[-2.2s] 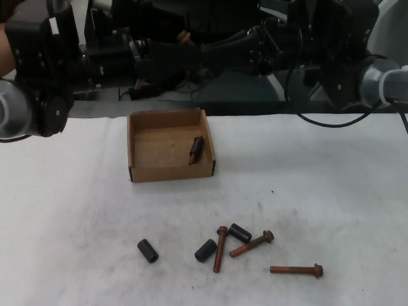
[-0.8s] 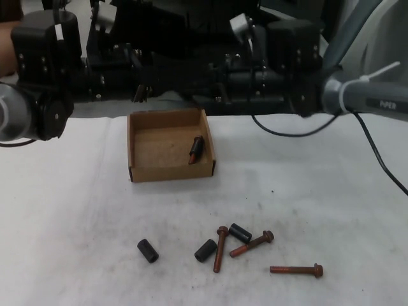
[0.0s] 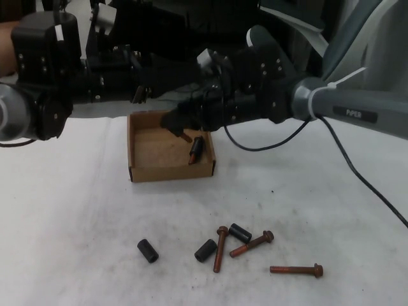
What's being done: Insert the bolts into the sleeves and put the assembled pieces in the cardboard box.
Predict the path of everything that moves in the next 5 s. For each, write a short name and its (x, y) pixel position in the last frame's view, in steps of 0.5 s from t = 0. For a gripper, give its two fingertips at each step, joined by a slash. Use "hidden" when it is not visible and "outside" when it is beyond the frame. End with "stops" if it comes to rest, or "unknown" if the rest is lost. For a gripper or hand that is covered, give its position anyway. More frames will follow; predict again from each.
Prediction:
cardboard box: (171, 145) (171, 145) (171, 145) (180, 142) (184, 150) (171, 170) stops
bolt with black sleeve: (196, 150) (196, 150) (196, 150) (197, 150) hidden (200, 175) (200, 175) hidden hidden hidden hidden
bolt with black sleeve: (177, 130) (170, 153) (170, 161) (185, 159) (197, 171) (188, 188) stops
left gripper: (207, 73)/(200, 64) (198, 75)/(192, 66) (171, 116)/(172, 108) (139, 182)/(154, 179) (131, 207)/(154, 210) (129, 216)/(155, 223) (119, 225)/(149, 236) (105, 242)/(139, 255) (103, 246)/(137, 259) (105, 240)/(139, 253) (100, 237)/(134, 249)
right gripper: (164, 124)/(167, 117) (161, 125)/(168, 116) (172, 141)/(183, 133) (198, 169)/(216, 162) (208, 188)/(231, 179) (209, 183)/(234, 174) (214, 180)/(240, 171) (211, 202)/(236, 190) (208, 215)/(235, 204) (204, 223)/(235, 216) (203, 231)/(234, 224)

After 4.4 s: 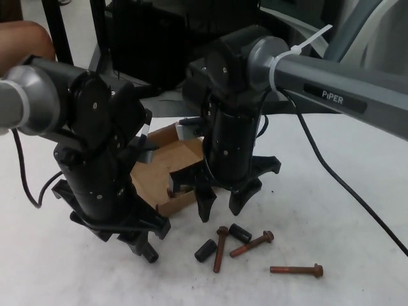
rusty bolt: (220, 249) (220, 249) (220, 249) (221, 249) (223, 249) (226, 250) (224, 250) (221, 251) (218, 250) (211, 246) (205, 228)
black sleeve: (206, 251) (204, 249) (201, 248) (201, 248) (204, 249) (206, 251) (201, 252) (195, 254) (193, 254) stops
black sleeve: (240, 233) (241, 232) (242, 231) (245, 229) (251, 223) (258, 217) (257, 217) (255, 217) stops
left gripper: (106, 241)/(140, 254) (101, 237)/(135, 250) (97, 234)/(130, 245) (94, 231)/(127, 242) stops
right gripper: (205, 221)/(235, 214) (203, 229)/(234, 223) (202, 237)/(233, 231) (204, 242)/(235, 237) (210, 242)/(242, 238) (217, 243)/(249, 240) (210, 245)/(242, 243) (204, 247)/(234, 246) (203, 247)/(230, 246) (206, 242)/(219, 240) (198, 226)/(210, 221)

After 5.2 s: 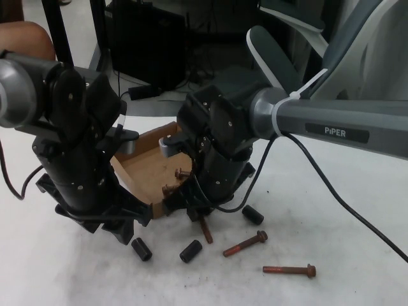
rusty bolt: (203, 221) (205, 223) (210, 225) (211, 225) (212, 225) (215, 223) (219, 222) stops
left gripper: (93, 233)/(126, 244) (93, 233)/(126, 244) (93, 233)/(126, 244) (93, 232)/(126, 244) (93, 232)/(126, 244) (94, 234)/(128, 245) (102, 237)/(137, 243) (114, 221)/(151, 214) (121, 235)/(156, 223) (131, 251)/(164, 234) (139, 266)/(172, 249)
right gripper: (194, 220)/(207, 214) (195, 222)/(209, 215) (196, 227)/(216, 216) (200, 231)/(223, 221) (206, 233)/(227, 224) (210, 231)/(226, 223) (215, 228)/(225, 221) stops

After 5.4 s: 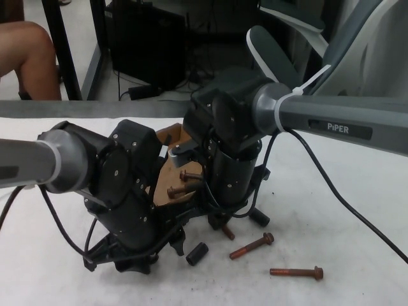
rusty bolt: (219, 222) (219, 222) (220, 220) (221, 217) (223, 214) (206, 172) (190, 113) (183, 54) (174, 16) (161, 4) (149, 6)
black sleeve: (148, 252) (151, 250) (150, 242) (149, 233) (147, 224) (165, 192) (181, 165) (170, 113) (146, 54) (149, 64) (148, 62)
left gripper: (148, 272)/(182, 255) (149, 268)/(177, 253) (148, 258)/(170, 245) (146, 246)/(163, 236) (143, 234)/(155, 226) (160, 203)/(166, 195) (178, 179)/(177, 169) (170, 129)/(164, 118) (146, 73)/(139, 61) (149, 86)/(143, 72) (148, 83)/(142, 70)
right gripper: (215, 228)/(225, 221) (215, 228)/(225, 221) (216, 226)/(226, 218) (217, 223)/(227, 216) (218, 220)/(228, 213) (200, 175)/(210, 169) (185, 116)/(192, 109) (177, 54)/(183, 46) (172, 20)/(178, 13) outside outside

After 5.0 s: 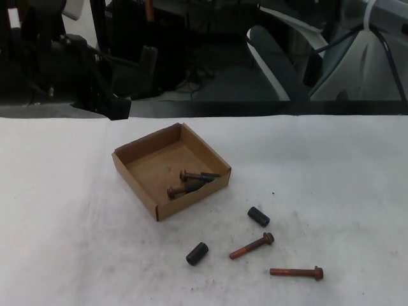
rusty bolt: (149, 6) (143, 8) (134, 10) (125, 12) (127, 12) (130, 21) (137, 16) (143, 11) (146, 11) (141, 20) (130, 20)
black sleeve: (148, 62) (147, 61) (141, 58) (136, 55) stops
left gripper: (148, 83)/(142, 70) (147, 82)/(141, 69) (143, 78)/(137, 66) (138, 74)/(132, 62) stops
right gripper: outside (136, 1)/(143, 0) (128, 3)/(134, 1) (119, 5)/(125, 1) (120, 4)/(126, 1) (122, 15)/(128, 8) (130, 9)/(136, 4) (136, 5)/(141, 1) (138, 4)/(144, 1) (135, 16)/(140, 9) (123, 19)/(129, 11)

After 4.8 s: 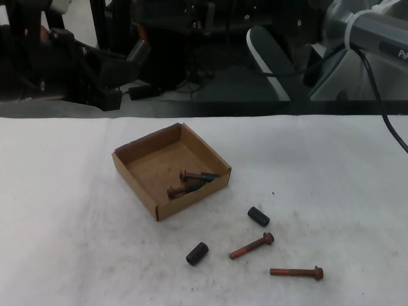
rusty bolt: (140, 20) (115, 19) (126, 13) (178, 68) (258, 126) (298, 195) (303, 212) (302, 217) (304, 229) (305, 237) (305, 237)
black sleeve: (137, 55) (138, 55) (139, 53) (112, 107) (80, 185) (72, 259) (75, 282) (79, 290) (85, 289) (90, 286) (101, 283)
left gripper: (136, 71)/(131, 60) (138, 71)/(132, 60) (138, 69)/(133, 58) (108, 122)/(106, 112) (74, 196)/(84, 190) (64, 268)/(77, 264) (66, 292)/(80, 288) (67, 301)/(83, 299) (62, 302)/(85, 300) (57, 299)/(84, 298) (57, 293)/(86, 292)
right gripper: (133, 17)/(138, 10) (109, 23)/(114, 14) (120, 17)/(126, 10) (173, 71)/(180, 64) (255, 134)/(263, 126) (295, 205)/(303, 197) (299, 222)/(308, 214) (297, 225)/(307, 217) (295, 232)/(307, 224) (294, 237)/(307, 228) (295, 237)/(307, 228)

